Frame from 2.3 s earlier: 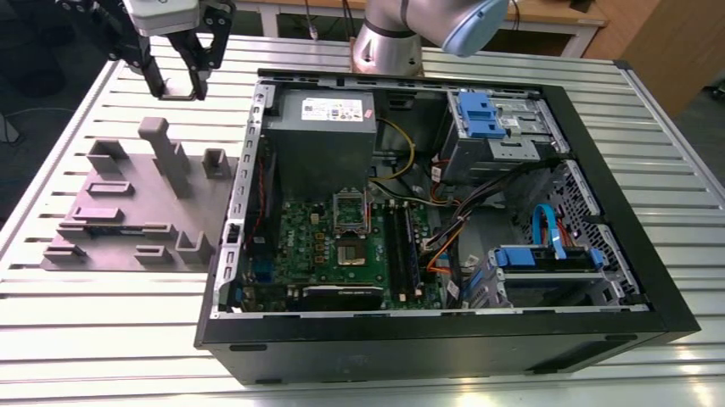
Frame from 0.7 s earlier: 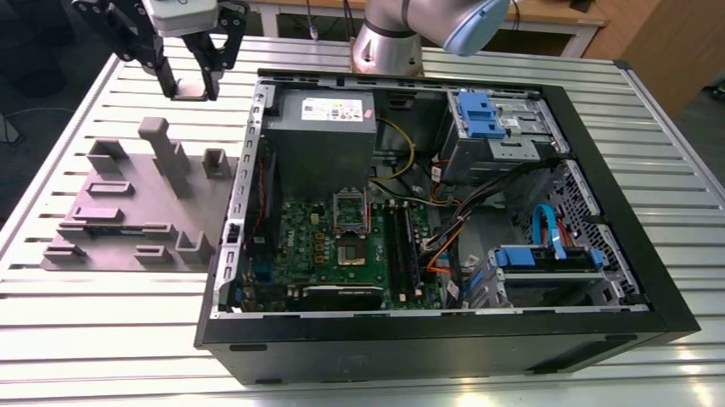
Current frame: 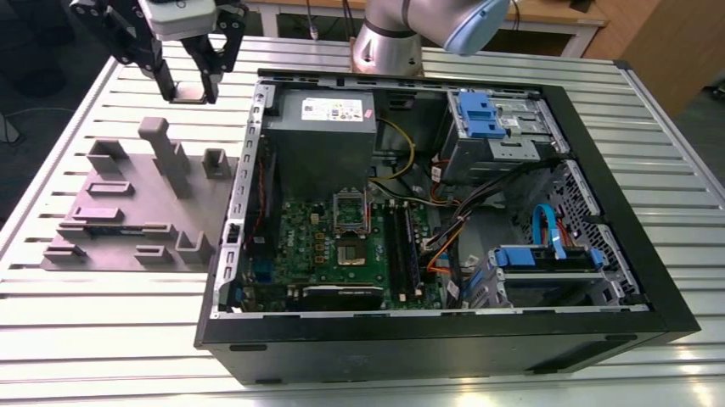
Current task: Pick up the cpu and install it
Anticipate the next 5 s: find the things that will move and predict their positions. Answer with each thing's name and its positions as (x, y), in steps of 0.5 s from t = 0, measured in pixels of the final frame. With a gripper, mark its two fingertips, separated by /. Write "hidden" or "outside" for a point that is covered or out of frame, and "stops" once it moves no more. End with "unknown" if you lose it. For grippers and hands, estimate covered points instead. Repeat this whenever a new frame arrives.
square silver CPU chip: (189, 93) (191, 93) (195, 94) (200, 94) (204, 94) (208, 94) stops
gripper: (212, 101)/(175, 99) (212, 102)/(175, 100) (218, 102)/(181, 100) (222, 102)/(185, 100) (225, 102)/(188, 100) (229, 102)/(192, 100) (232, 102)/(195, 100) stops

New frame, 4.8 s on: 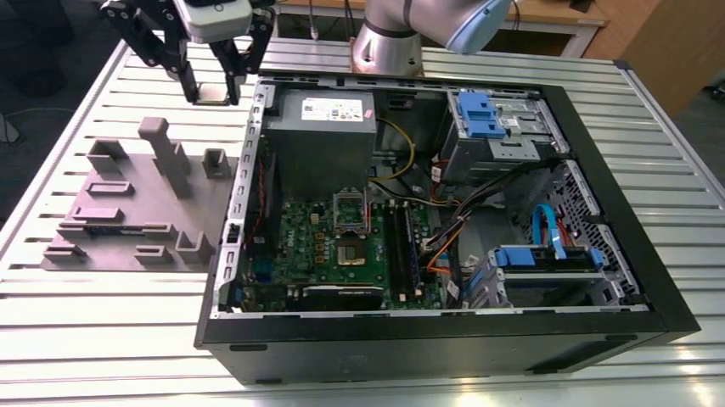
square silver CPU chip: (212, 94) (213, 94) (215, 94) (217, 94) (219, 94) (221, 94) (223, 94) (227, 94) (232, 95) stops
gripper: (234, 103)/(197, 100) (235, 103)/(199, 100) (237, 103)/(200, 100) (238, 103)/(201, 100) (240, 103)/(203, 100) (243, 103)/(206, 101) (244, 103)/(207, 101) (249, 103)/(212, 101) (254, 103)/(217, 101) stops

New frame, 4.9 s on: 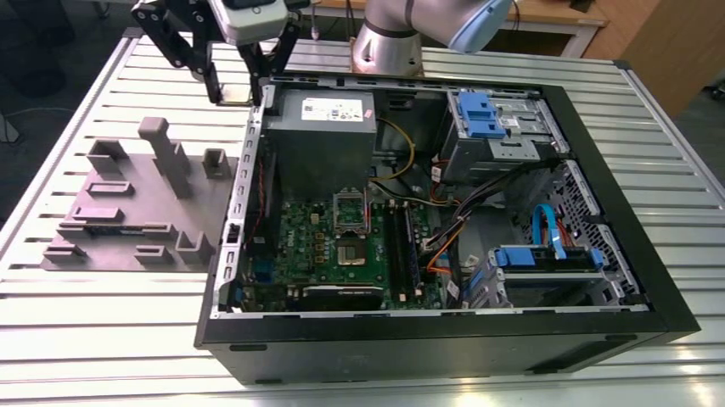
square silver CPU chip: (236, 95) (237, 95) (237, 95) (238, 95) (240, 95) (246, 95) (251, 95) (255, 95) (255, 95) (258, 96) (262, 98)
gripper: (257, 103)/(220, 101) (258, 103)/(221, 101) (258, 103)/(222, 101) (259, 103)/(222, 101) (261, 103)/(225, 101) (266, 104)/(230, 101) (273, 104)/(237, 102) (274, 104)/(238, 102) (275, 104)/(239, 102) (276, 104)/(240, 102) (284, 104)/(248, 102)

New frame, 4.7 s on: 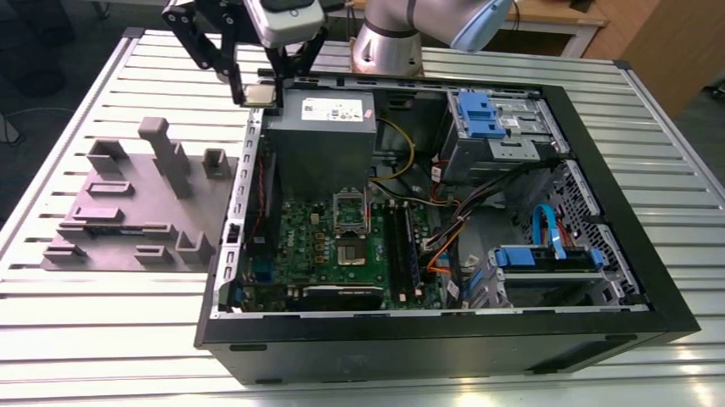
square silver CPU chip: (259, 96) (264, 99) (266, 103) (266, 108) (270, 111) (281, 111) (291, 112) (300, 113) (308, 114) stops
gripper: (279, 104)/(243, 102) (287, 105)/(251, 103) (286, 112)/(250, 110) (286, 117)/(250, 115) (290, 119)/(254, 117) (301, 120)/(265, 118) (311, 121)/(275, 119) (322, 122)/(286, 120) (328, 122)/(292, 120) stops

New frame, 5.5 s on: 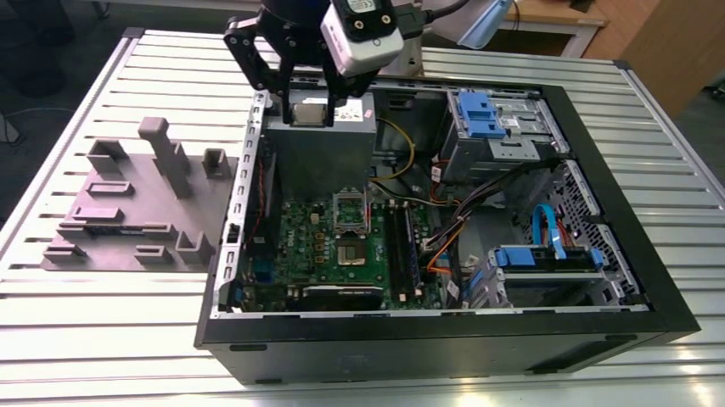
square silver CPU chip: (308, 114) (319, 116) (330, 118) (340, 120) (347, 121) (349, 121) (350, 122) (351, 123) stops
gripper: (328, 123)/(292, 121) (328, 126)/(292, 124) (338, 128)/(302, 126) (355, 129)/(320, 127) (367, 130)/(332, 128) (368, 130)/(332, 128) (370, 130)/(335, 128) (370, 130)/(335, 128) (370, 132)/(335, 130) stops

